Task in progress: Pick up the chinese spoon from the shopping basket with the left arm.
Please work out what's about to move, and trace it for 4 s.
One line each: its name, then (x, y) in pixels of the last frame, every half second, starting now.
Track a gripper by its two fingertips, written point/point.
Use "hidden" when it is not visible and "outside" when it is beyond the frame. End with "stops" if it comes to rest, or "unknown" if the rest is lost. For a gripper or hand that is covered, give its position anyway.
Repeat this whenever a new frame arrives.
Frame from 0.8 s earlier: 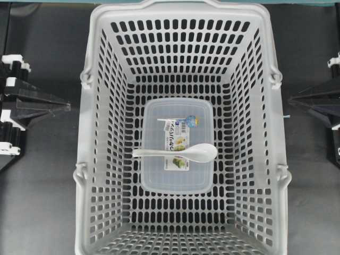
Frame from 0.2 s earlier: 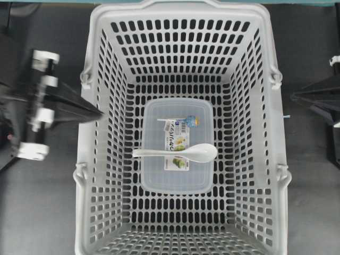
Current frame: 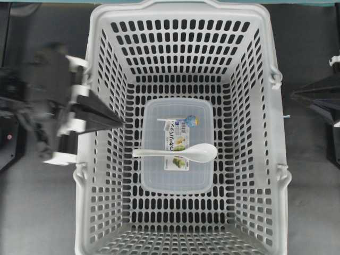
white chinese spoon: (180, 153) (180, 153) (180, 153) (179, 154) (178, 155) (184, 136) (184, 131) (186, 126) (186, 127)
robot's left gripper: (122, 122)/(122, 126) (157, 143)/(156, 146) (167, 133)/(163, 172) (170, 143)/(167, 172) (168, 150)/(167, 158) (168, 126)/(168, 136) (169, 125)/(169, 135) (170, 122)/(170, 132) (171, 124)/(171, 134)
robot's right gripper: (299, 100)/(299, 90) (299, 116)/(296, 74) stops

